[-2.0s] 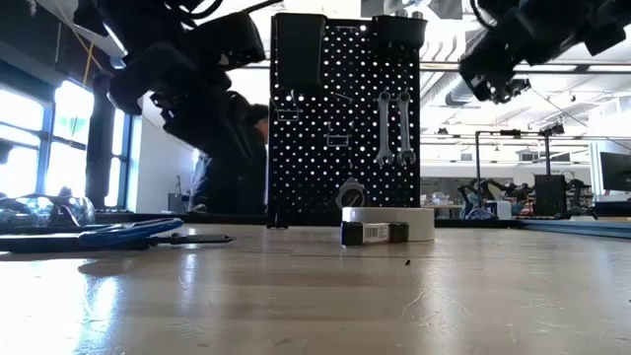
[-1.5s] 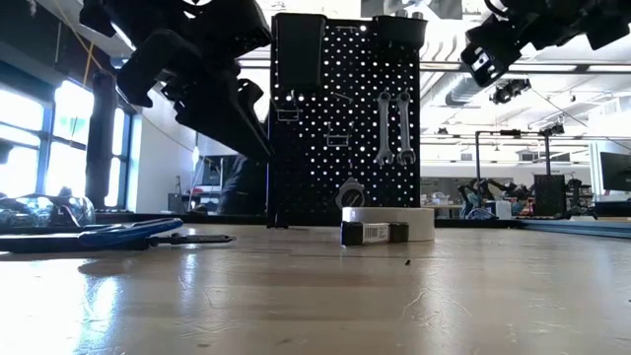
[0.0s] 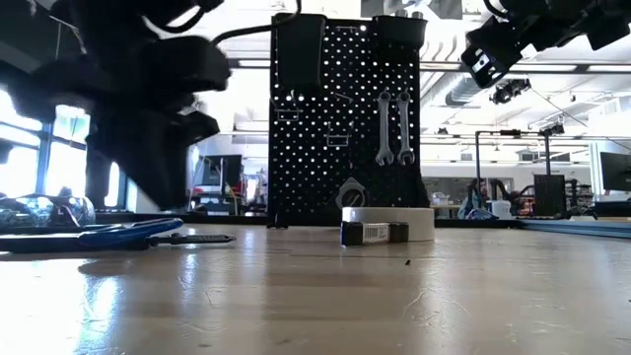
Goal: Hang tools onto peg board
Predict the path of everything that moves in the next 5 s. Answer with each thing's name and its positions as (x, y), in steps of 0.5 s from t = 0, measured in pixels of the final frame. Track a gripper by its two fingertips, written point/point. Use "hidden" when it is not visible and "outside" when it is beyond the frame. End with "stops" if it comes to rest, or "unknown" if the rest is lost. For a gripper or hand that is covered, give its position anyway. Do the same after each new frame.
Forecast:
blue T-handle hex key: (107, 233) (107, 233) (107, 233) (107, 233) (107, 233) (107, 233) (114, 229) (185, 148) (244, 97) (265, 107) (277, 120)
robot's left gripper: (180, 206)/(168, 208) (91, 220)/(69, 221) (98, 176)/(71, 171) (50, 193)/(14, 190) (33, 222)/outside (45, 256)/(13, 261) (49, 244)/(48, 244) (156, 174)/(155, 174) (235, 107)/(235, 107) (260, 136)/(260, 136) (271, 142)/(271, 142)
robot's right gripper: (501, 5)/(471, 37) (502, 7)/(472, 38) (500, 9)/(471, 40) (491, 4)/(463, 34) outside/(447, 26) (470, 0)/(447, 28) (474, 8)/(451, 36) (493, 40)/(472, 67) (470, 22)/(454, 49) (452, 36)/(437, 59) (468, 26)/(446, 51)

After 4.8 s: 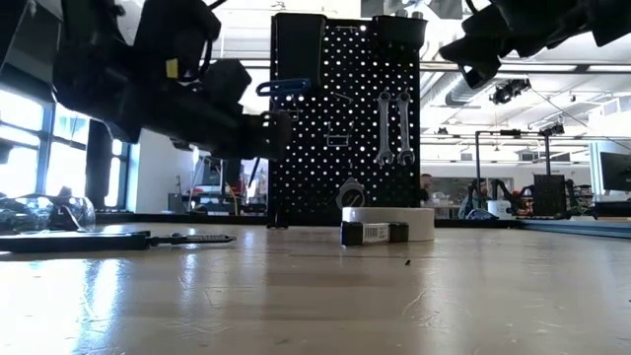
blue T-handle hex key: (273, 120) (284, 120) (293, 130) (303, 127) (301, 114) (290, 112) (282, 114) (279, 117) (279, 118) (281, 121) (288, 124)
robot's left gripper: (267, 147)/(267, 147) (280, 143)/(280, 143) (282, 158)/(282, 158) (302, 152)/(302, 152) (298, 141)/(298, 141) (272, 142)/(272, 142) (281, 137)/(281, 137) (276, 143)/(276, 143) (281, 144)/(281, 144) (281, 148)/(281, 147) (287, 148)/(287, 148)
robot's right gripper: (463, 29)/(443, 52) (467, 27)/(446, 51) (470, 26)/(447, 51) (476, 38)/(453, 62) (484, 43)/(458, 66) stops

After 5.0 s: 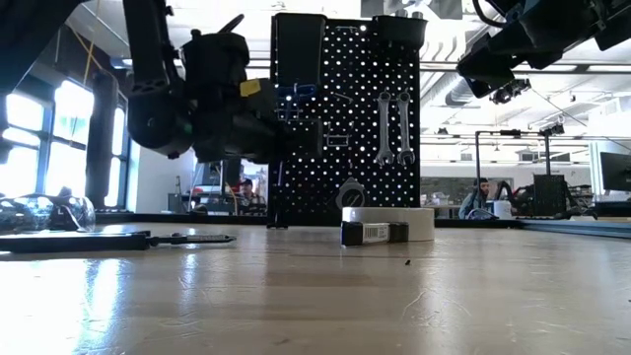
blue T-handle hex key: (288, 124) (286, 126) (292, 130) (293, 134) stops
roll of masking tape: (388, 224) (388, 224) (388, 224) (388, 224) (388, 224) (388, 224) (388, 224) (388, 224) (382, 224) (374, 224) (374, 224)
robot's left gripper: (287, 148)/(287, 148) (284, 150)/(286, 150) (284, 157)/(293, 157) (276, 157)/(299, 158) (274, 162)/(300, 163) (277, 159)/(304, 161) (285, 156)/(312, 161) (294, 165)/(319, 174) (307, 180)/(330, 184) (315, 183)/(337, 186) (317, 185)/(338, 186)
robot's right gripper: (487, 48)/(461, 70) (487, 49)/(460, 70) (487, 48)/(460, 70) (488, 51)/(462, 73) (489, 54)/(463, 75) (493, 87)/(469, 104) (455, 181)/(437, 177) (425, 211)/(410, 202) (413, 228)/(398, 218) (414, 229)/(401, 225) (417, 230)/(402, 226)

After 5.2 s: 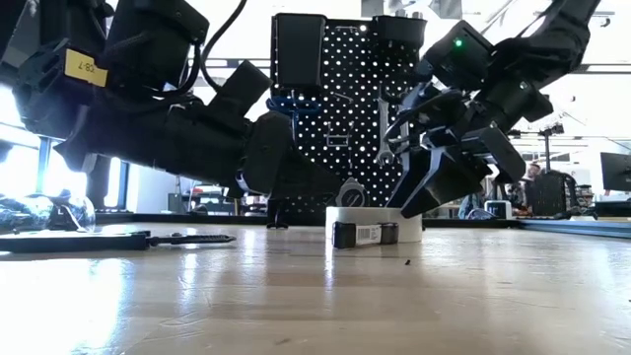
roll of masking tape: (374, 224) (374, 224) (377, 223) (380, 223) (381, 224) (381, 224) (381, 224) (385, 223) (389, 223) (388, 192) (356, 126)
robot's left gripper: (318, 186)/(339, 187) (321, 187)/(341, 190) (321, 187)/(340, 190) (322, 186)/(340, 191) (322, 186)/(340, 191) (321, 191)/(340, 196) (322, 191)/(340, 196) (321, 196)/(339, 200) stops
robot's right gripper: (418, 231)/(402, 227) (417, 231)/(403, 227) (402, 219)/(397, 218) (398, 198)/(397, 197) (404, 198)/(403, 198) (414, 199)/(400, 196) (404, 196)/(389, 193) (412, 243)/(395, 239) (412, 245)/(403, 242) (400, 217)/(393, 211) (354, 154)/(351, 146)

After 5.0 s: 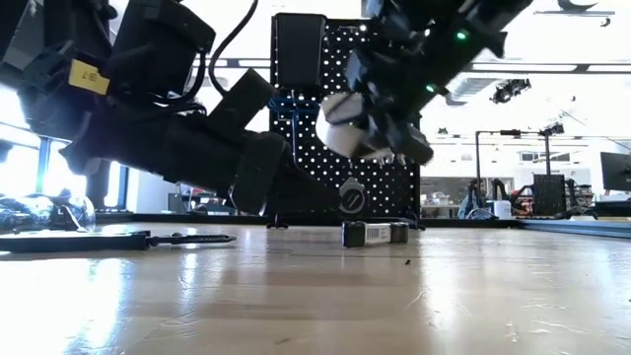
roll of masking tape: (356, 126) (351, 123) (346, 119) (345, 129) (345, 135) (344, 138) (344, 139) stops
robot's left gripper: (321, 196)/(339, 202) (318, 202)/(334, 214) stops
robot's right gripper: (354, 154)/(351, 146) (339, 150)/(338, 142) (340, 149)/(340, 141) (339, 155)/(339, 148) (338, 166)/(338, 158) (339, 169)/(340, 159) (337, 170)/(338, 159) (335, 173)/(336, 161) (336, 174)/(338, 155) (346, 165)/(347, 145) (368, 157)/(369, 137)

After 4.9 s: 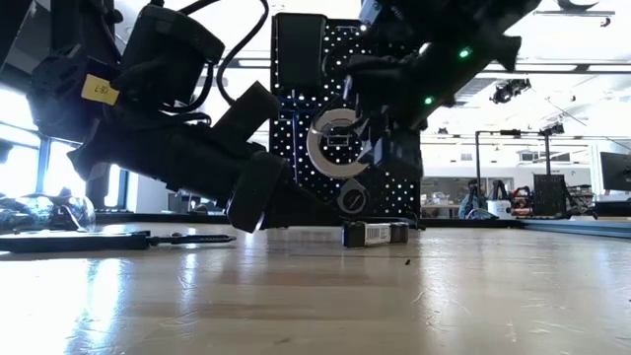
dark-handled wire stripper: (107, 242) (107, 242) (107, 242) (107, 242) (107, 242) (107, 242) (107, 242) (117, 245) stops
robot's left gripper: (320, 207)/(336, 218) (323, 207)/(339, 215) (333, 165)/(346, 166) (290, 151)/(286, 154) (170, 168)/(153, 178) (149, 135)/(130, 133) (125, 197)/(92, 209) (107, 255)/(80, 261) (120, 239)/(100, 237) (127, 225)/(99, 218) (120, 227)/(90, 215)
robot's right gripper: (361, 158)/(363, 137) (396, 164)/(391, 141) (424, 159)/(412, 132) (450, 147)/(431, 121) (449, 146)/(430, 120) (448, 145)/(429, 119) (448, 145)/(429, 119) (448, 145)/(429, 119) (447, 144)/(429, 118) (446, 143)/(428, 117) (428, 133)/(408, 100)

